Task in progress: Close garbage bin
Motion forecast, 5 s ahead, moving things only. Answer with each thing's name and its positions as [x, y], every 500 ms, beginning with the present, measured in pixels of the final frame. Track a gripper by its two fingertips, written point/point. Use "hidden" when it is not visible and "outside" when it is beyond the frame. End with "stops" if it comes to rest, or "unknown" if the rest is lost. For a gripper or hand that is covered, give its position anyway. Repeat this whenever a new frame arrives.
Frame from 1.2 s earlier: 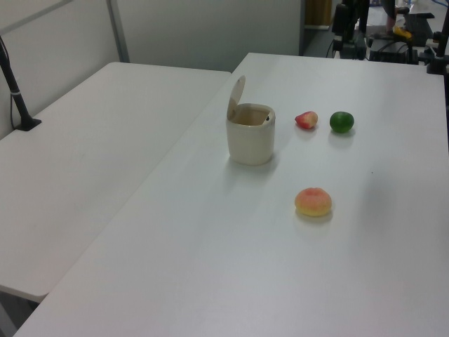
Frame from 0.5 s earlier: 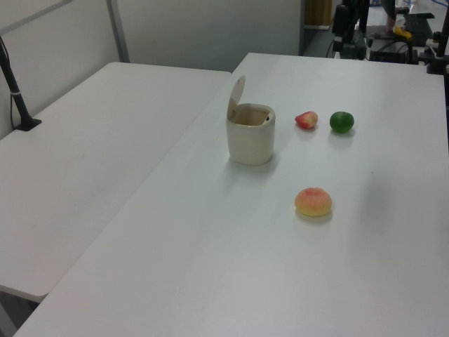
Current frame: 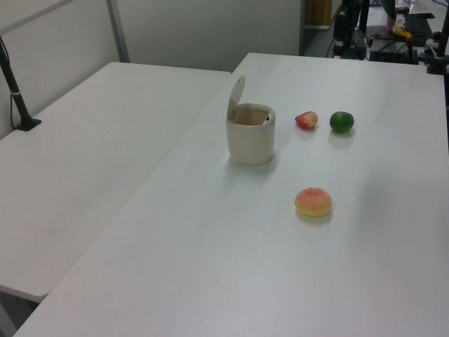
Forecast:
cream garbage bin lid: [236, 98] [236, 98] [236, 98] [236, 98] [236, 98] [236, 98] [236, 98] [237, 98] [239, 98] [243, 101] [246, 107]
gripper: [345, 48]/[338, 55] [329, 53]/[329, 54] [307, 43]/[307, 43] [273, 36]/[273, 36] [243, 48]/[243, 49] [230, 66]/[230, 67] [228, 75]/[228, 75] [230, 80]/[230, 80] [237, 83]/[237, 83] [246, 86]/[246, 86] [253, 95]/[253, 95]

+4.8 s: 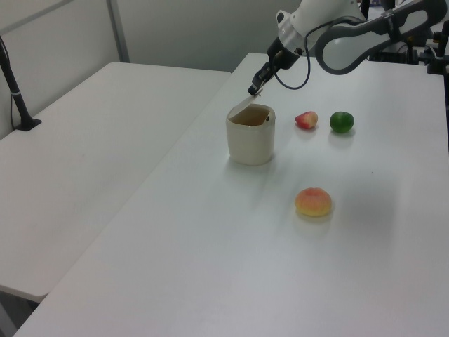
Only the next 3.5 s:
cream garbage bin lid: [245, 104] [248, 110] [249, 114] stops
gripper: [251, 92]/[250, 92] [257, 101]/[257, 101] [263, 110]/[263, 110] [263, 113]/[263, 113] [263, 112]/[263, 112] [267, 99]/[267, 100] [305, 74]/[298, 82] [342, 59]/[331, 73]

